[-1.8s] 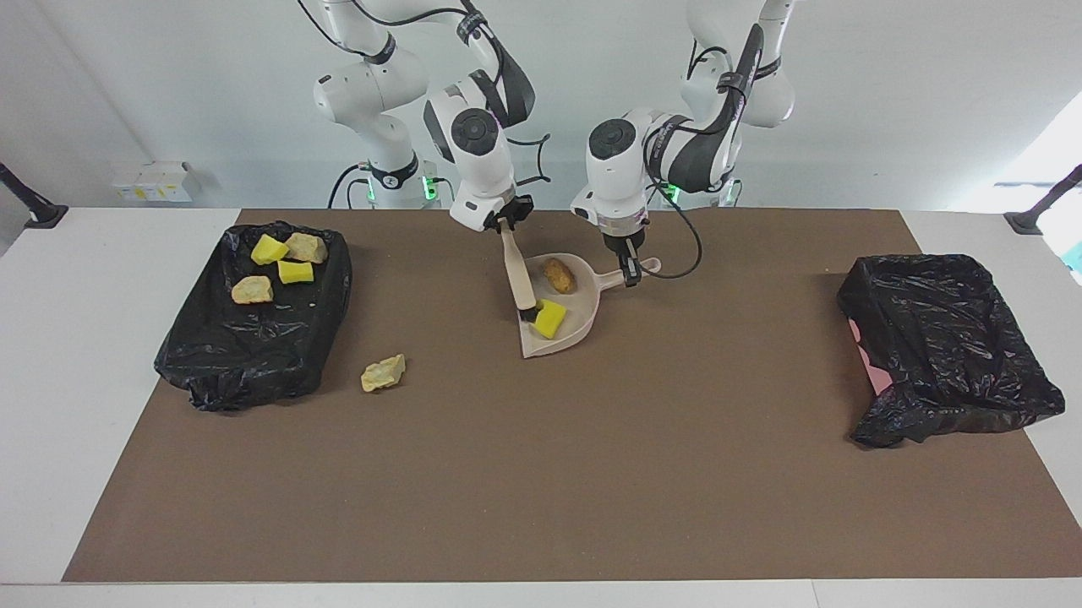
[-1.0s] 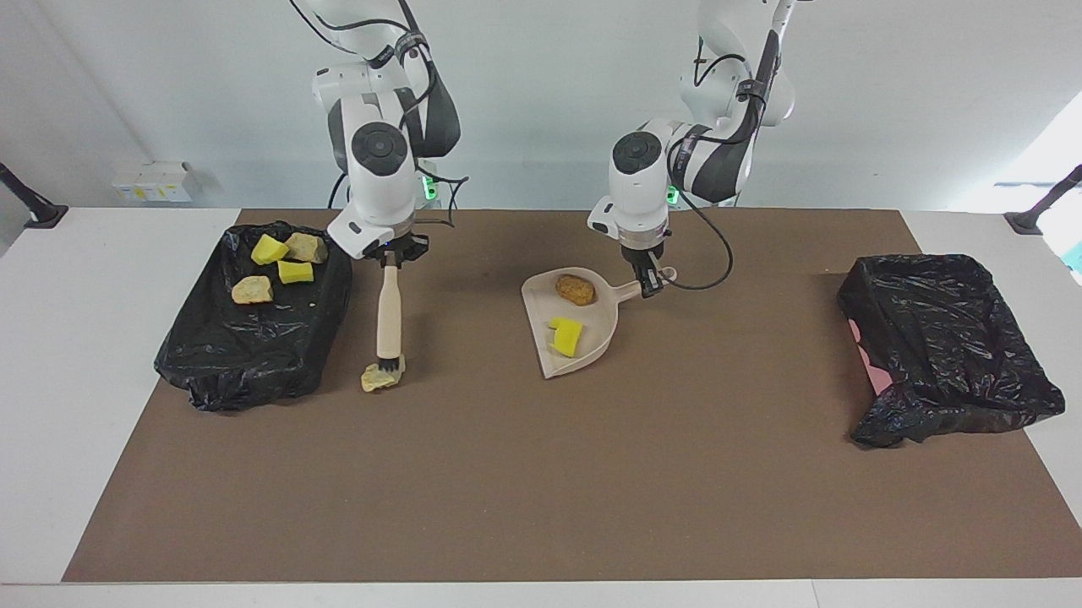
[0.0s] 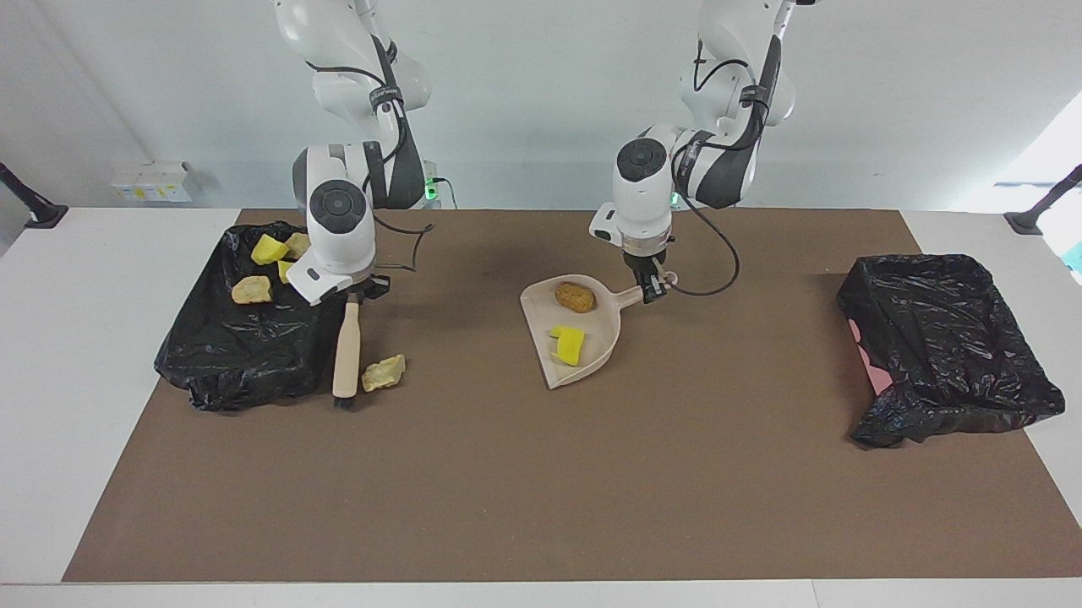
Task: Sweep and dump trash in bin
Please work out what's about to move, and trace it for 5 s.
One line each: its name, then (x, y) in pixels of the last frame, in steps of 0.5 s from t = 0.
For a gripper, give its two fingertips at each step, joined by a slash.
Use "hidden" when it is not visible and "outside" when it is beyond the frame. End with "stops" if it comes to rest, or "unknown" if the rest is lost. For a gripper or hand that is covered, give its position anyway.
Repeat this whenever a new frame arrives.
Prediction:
beige hand brush: (348, 351) (424, 331) (486, 311) (513, 301) (509, 290) (519, 261) (541, 237) (556, 244) stops
beige dustpan: (573, 326) (573, 326) (573, 326) (579, 329) (611, 337) (652, 339) (719, 320) (841, 289) (926, 290) (973, 293) (1008, 291)
yellow sponge piece: (568, 345) (568, 345) (568, 345) (573, 348) (603, 356) (641, 358) (702, 338) (826, 307) (916, 306) (956, 313) (992, 313)
brown nugget: (575, 297) (575, 297) (575, 297) (580, 300) (611, 306) (653, 306) (720, 289) (842, 261) (920, 260) (951, 265) (934, 292)
pale yellow crumpled scrap: (384, 373) (455, 347) (515, 321) (548, 308) (578, 313) (619, 310) (682, 288) (803, 258) (879, 262) (902, 275) (897, 281)
robot's left gripper: (642, 290)/(648, 301) (642, 290)/(648, 301) (642, 290)/(648, 301) (645, 292)/(651, 303) (684, 307)/(690, 319) (756, 310)/(762, 324) (840, 298)/(845, 313) (937, 277)/(943, 291) (1023, 260)/(1033, 273) outside outside
robot's right gripper: (346, 299)/(359, 300) (404, 287)/(417, 286) (472, 262)/(483, 258) (493, 257)/(504, 253) (481, 249)/(493, 246) (517, 202)/(528, 201) (533, 197)/(544, 197) (549, 205)/(559, 204) (552, 205)/(562, 204) (548, 206)/(566, 205) (534, 199)/(577, 198)

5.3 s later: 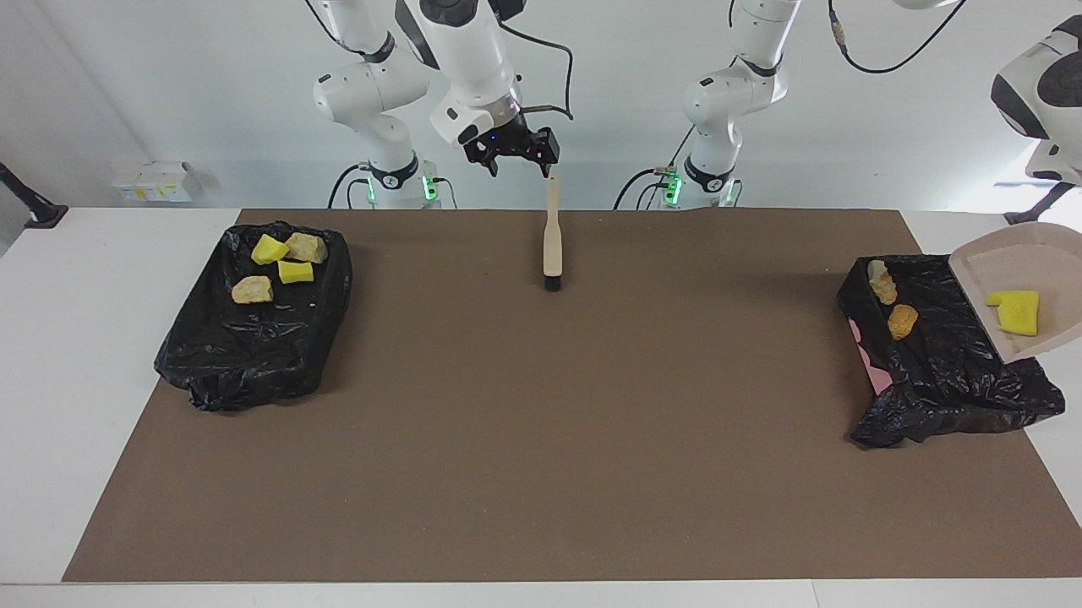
beige dustpan: (1026, 289) (1031, 276) (1035, 270) (1037, 269) (1014, 272) (936, 285) (826, 301) (768, 308) (721, 312) (585, 353) (572, 365)
yellow sponge piece: (1014, 311) (1013, 301) (1016, 297) (996, 336) (983, 357) stops
robot's left gripper: outside outside outside outside outside (1035, 218)/(1050, 232) (901, 230)/(917, 242) (767, 237)/(782, 245) (660, 240)/(676, 245) (590, 279)/(605, 282) (563, 300)/(578, 302)
robot's right gripper: (500, 176)/(547, 177) (471, 174)/(519, 176) (389, 193)/(441, 189) (322, 199)/(382, 200) (282, 215)/(342, 219) (274, 212)/(333, 214) stops

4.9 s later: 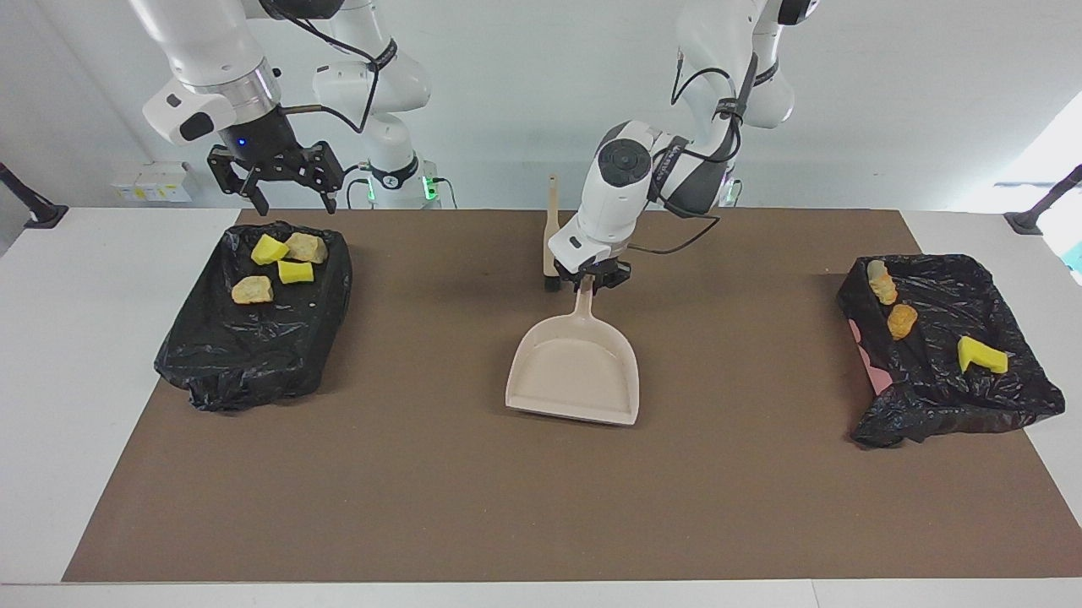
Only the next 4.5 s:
robot's left gripper: (568, 299)/(583, 301) (553, 298)/(585, 302) (608, 322)/(653, 320) (685, 323)/(732, 325) (764, 322)/(814, 327) (810, 294)/(864, 296) (825, 259)/(879, 260) (834, 233)/(890, 234) (836, 223)/(893, 224) (834, 222)/(891, 223)

